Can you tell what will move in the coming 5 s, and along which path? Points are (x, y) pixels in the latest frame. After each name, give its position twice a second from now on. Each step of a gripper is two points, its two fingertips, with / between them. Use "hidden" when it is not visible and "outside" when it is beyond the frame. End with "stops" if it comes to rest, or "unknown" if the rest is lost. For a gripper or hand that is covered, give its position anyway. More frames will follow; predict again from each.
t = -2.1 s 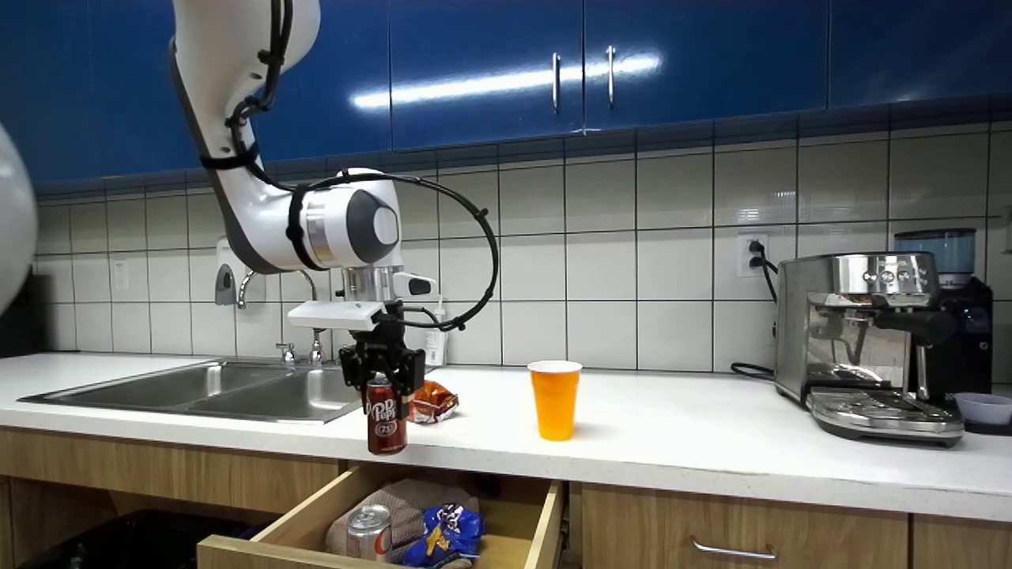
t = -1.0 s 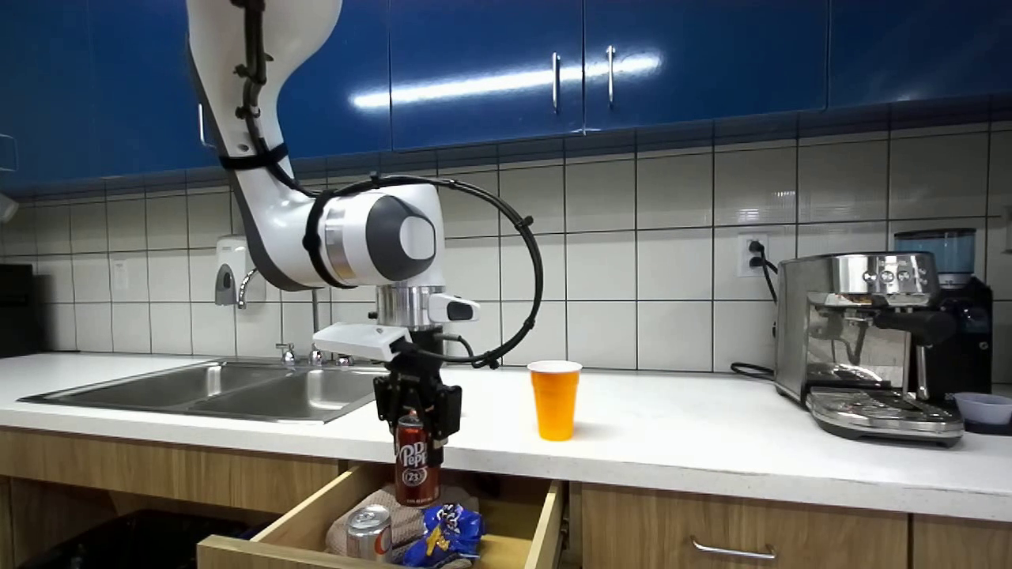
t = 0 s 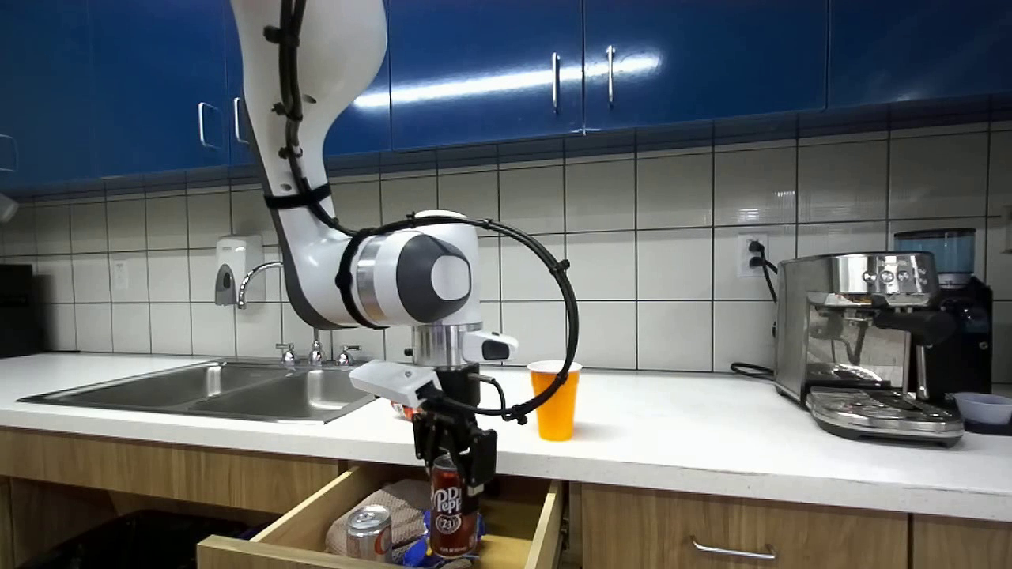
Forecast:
Dr Pepper can: (454, 511) (457, 527) (461, 543) (466, 548) (469, 549) (466, 545) stops
gripper: (470, 512)/(439, 497) (474, 536)/(444, 519) (477, 556)/(449, 537) (484, 563)/(457, 544) (485, 559)/(459, 540) (483, 555)/(452, 534) (480, 526)/(441, 504) (469, 504)/(426, 483) (458, 477)/(411, 458) (439, 458)/(385, 444) (432, 453)/(377, 440)

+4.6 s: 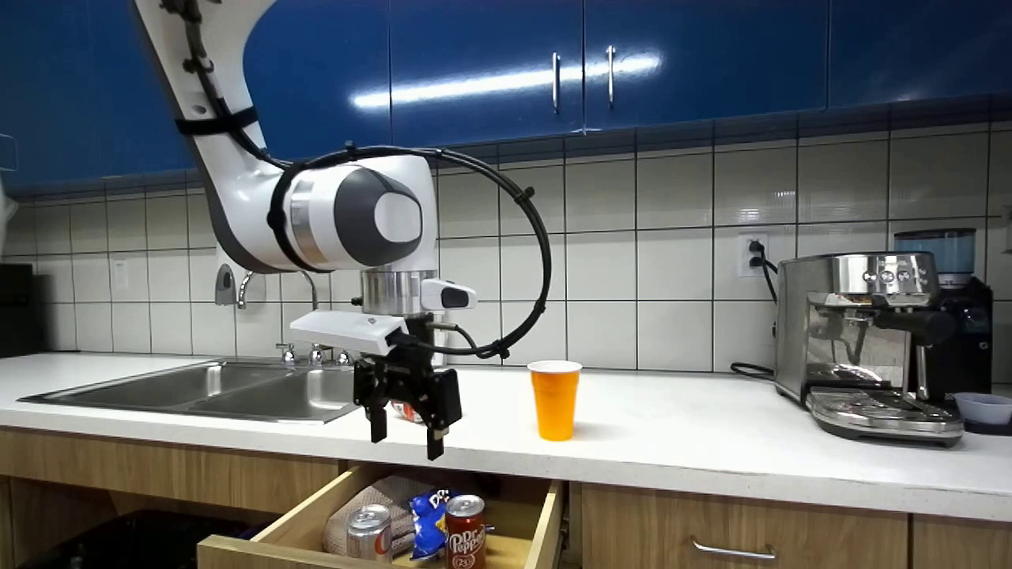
gripper: (435, 456)/(380, 442) (432, 453)/(376, 440) (432, 453)/(376, 440) (432, 453)/(376, 440) (443, 466)/(384, 454) (441, 487)/(379, 473) (431, 503)/(365, 486) (416, 530)/(346, 513) outside/(329, 554) outside outside

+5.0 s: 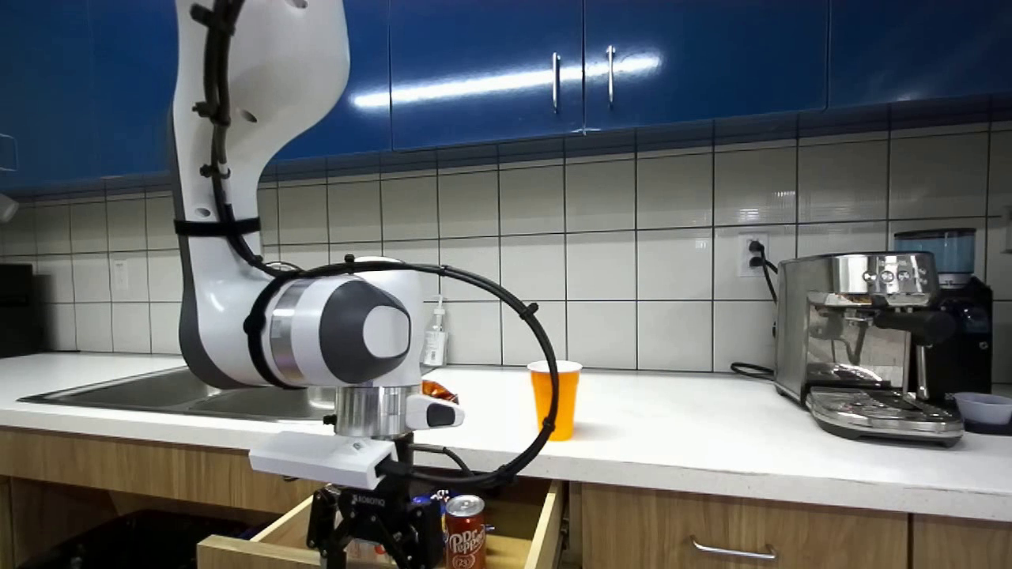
Dr Pepper can: (465, 541) (469, 534) (474, 525) (481, 515) (488, 506) (492, 501) hidden hidden hidden hidden hidden
wooden drawer: (411, 541) (414, 539) (418, 536) (424, 533) (430, 530) (435, 527) (439, 525) stops
silver soda can: (368, 544) (375, 537) (385, 529) (398, 519) (412, 510) (419, 504) hidden hidden hidden hidden hidden
gripper: outside outside outside (440, 562)/(375, 551) (459, 542)/(398, 531) (472, 535)/(413, 525) (478, 529)/(420, 520) (482, 521)/(426, 514) (484, 517)/(429, 510) (475, 521)/(420, 511) (472, 525)/(414, 511)

